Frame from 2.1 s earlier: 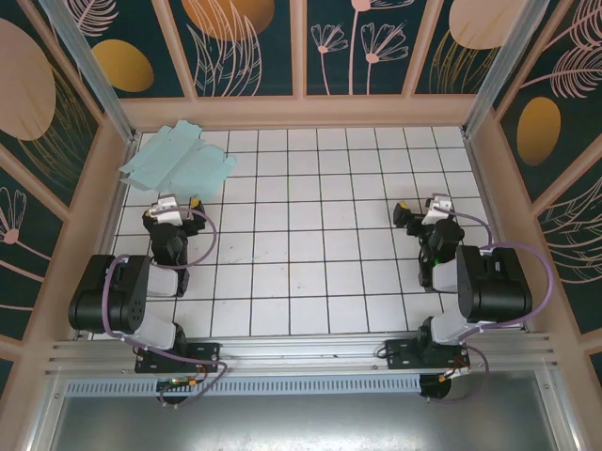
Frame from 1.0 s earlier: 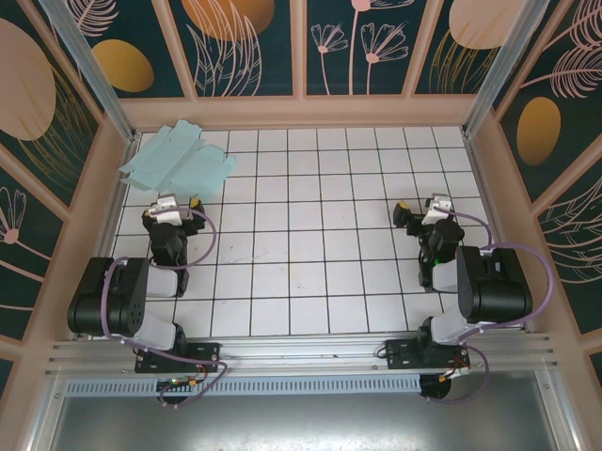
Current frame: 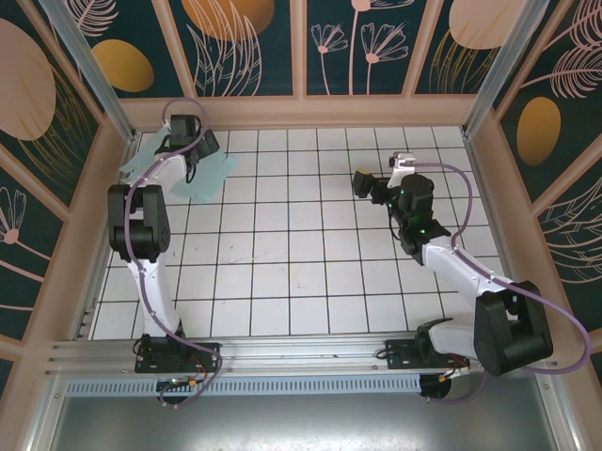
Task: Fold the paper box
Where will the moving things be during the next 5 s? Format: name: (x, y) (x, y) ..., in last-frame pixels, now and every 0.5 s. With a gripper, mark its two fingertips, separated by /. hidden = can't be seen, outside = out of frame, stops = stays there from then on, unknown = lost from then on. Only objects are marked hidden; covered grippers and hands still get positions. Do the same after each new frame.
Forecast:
light blue paper box: (179, 163) (181, 163) (211, 172) (264, 190) (270, 195) (275, 200) (279, 204) (314, 208) (317, 213) (298, 215) (275, 217)
robot's left gripper: (181, 154)/(207, 141) (201, 172)/(224, 158) (237, 184)/(260, 172) (287, 210)/(311, 201) (237, 166)/(261, 154) (240, 189)/(264, 179) (245, 191)/(268, 180) (285, 177)/(308, 173) (257, 162)/(284, 159) (244, 182)/(272, 177) (234, 195)/(260, 186)
robot's right gripper: (361, 171)/(393, 170) (362, 173)/(394, 175) (372, 170)/(402, 176) (376, 178)/(405, 186) (361, 170)/(388, 176) (345, 189)/(371, 194) (322, 207)/(347, 212) (344, 192)/(368, 201) (349, 199)/(369, 205) (315, 227)/(334, 227) (302, 208)/(323, 206)

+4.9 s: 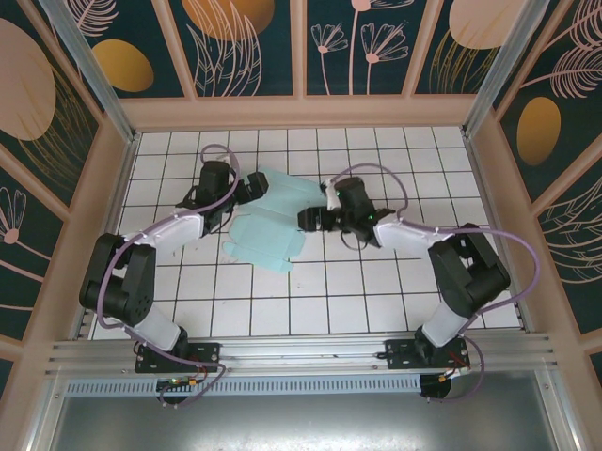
light blue paper box: (275, 217) (275, 217) (290, 242) (302, 252) (309, 251) (310, 237) (309, 230) (310, 228) stops
robot's left gripper: (234, 189)/(261, 180) (226, 220)/(252, 208) (241, 212)/(267, 202) (269, 220)/(294, 212) (281, 256)/(298, 247) (280, 228)/(298, 223) (294, 229)/(303, 227) stops
robot's right gripper: (300, 219)/(321, 217) (288, 181)/(308, 182) (312, 207)/(330, 212) (336, 223)/(355, 230) (334, 207)/(355, 216) (347, 200)/(369, 206) (350, 209)/(370, 218) (348, 206)/(356, 208) (344, 198)/(359, 200) (345, 203)/(352, 205) (348, 203)/(348, 203)

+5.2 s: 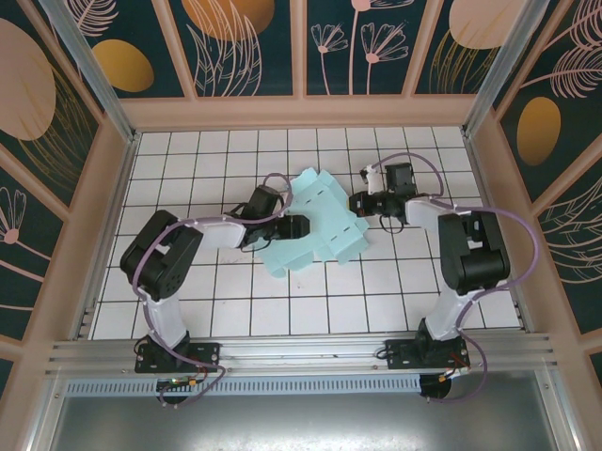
light blue paper box: (309, 224) (311, 217) (313, 210) (313, 207) (306, 208) (296, 216) (293, 222) (293, 222) (293, 223) (293, 224) (293, 227)
robot's left gripper: (290, 229)/(307, 228) (261, 214)/(287, 208) (261, 215)/(287, 209) (263, 214)/(289, 208) (284, 154)/(308, 150) (296, 152)/(315, 153) (304, 163)/(318, 164) (306, 169)/(322, 171) (298, 168)/(319, 170) (301, 165)/(321, 169) (303, 184)/(318, 186)
robot's right gripper: (349, 203)/(349, 203) (354, 196)/(354, 196) (355, 204)/(355, 203) (351, 196)/(351, 196) (343, 193)/(344, 193) (333, 198)/(333, 198) (330, 200)/(330, 200) stops

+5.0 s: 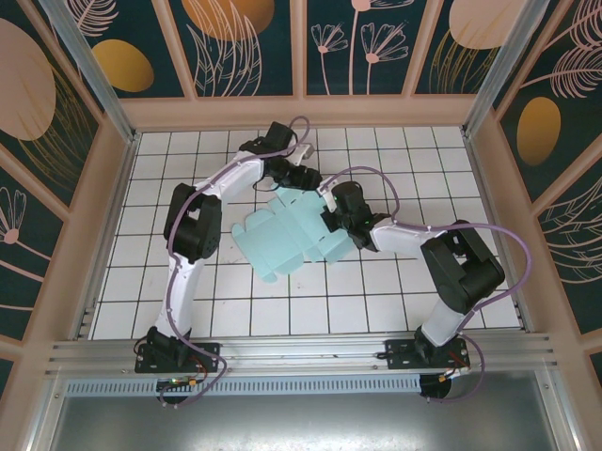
light blue paper box: (293, 227) (293, 224) (290, 224) (290, 224) (290, 223) (290, 223) (293, 224) (302, 223) (313, 220) stops
robot's left gripper: (303, 185)/(318, 186) (309, 186)/(320, 184) (313, 187)/(318, 185) (313, 186)/(317, 185) (313, 187)/(319, 184) (311, 185)/(324, 180) (310, 182)/(324, 177) (271, 159)/(297, 160) (280, 184)/(296, 190) (288, 192)/(299, 197) (295, 194)/(304, 199)
robot's right gripper: (330, 204)/(330, 204) (329, 202)/(329, 202) (328, 203)/(329, 203) (329, 203)/(329, 203) (330, 203)/(330, 203) (330, 203)/(330, 203) (330, 203)/(330, 203) (347, 205)/(347, 205) (352, 203)/(352, 203) stops

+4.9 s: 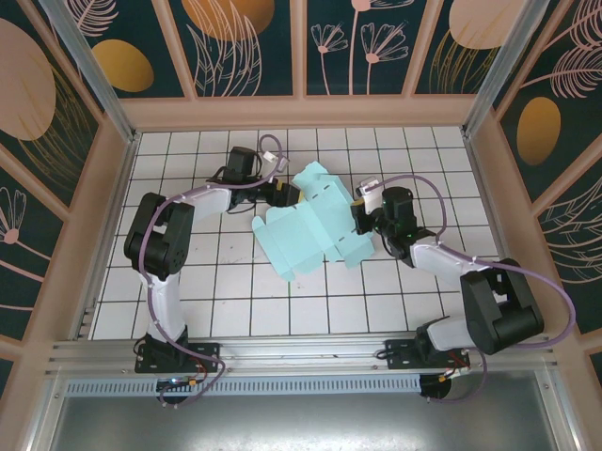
robot's left gripper: (292, 191)/(302, 196) (301, 198)/(310, 203) (287, 188)/(301, 192) (293, 196)/(304, 199) (302, 204)/(311, 208) (299, 203)/(309, 209) (297, 203)/(307, 209) (302, 213)/(310, 219) (303, 216)/(312, 222) (300, 210)/(313, 217) (276, 179)/(297, 182)

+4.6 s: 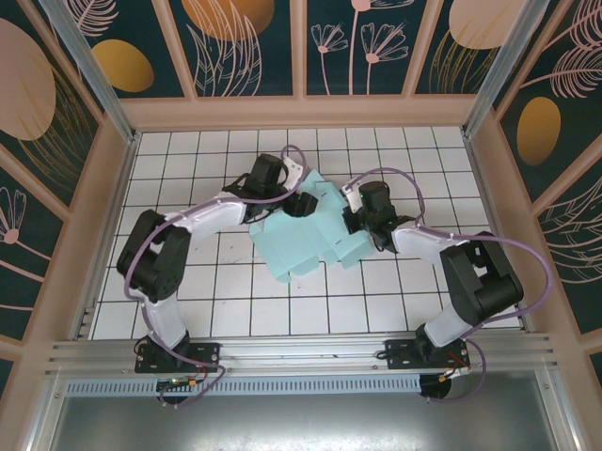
robot's left gripper: (299, 195)/(314, 203) (265, 180)/(289, 180) (241, 174)/(267, 168) (241, 173)/(263, 168) (256, 168)/(273, 163) (277, 178)/(289, 178) (279, 187)/(291, 187) (282, 196)/(292, 197) (286, 196)/(296, 198) (286, 197)/(294, 201) (283, 196)/(291, 201)
robot's right gripper: (349, 208)/(349, 208) (342, 205)/(342, 205) (339, 205)/(339, 205) (334, 205)/(334, 205) (327, 206)/(327, 206) (324, 208)/(324, 208) (327, 207)/(327, 207) (328, 208)/(328, 207) (325, 208)/(326, 208) (325, 203)/(325, 202) (322, 199)/(322, 198)

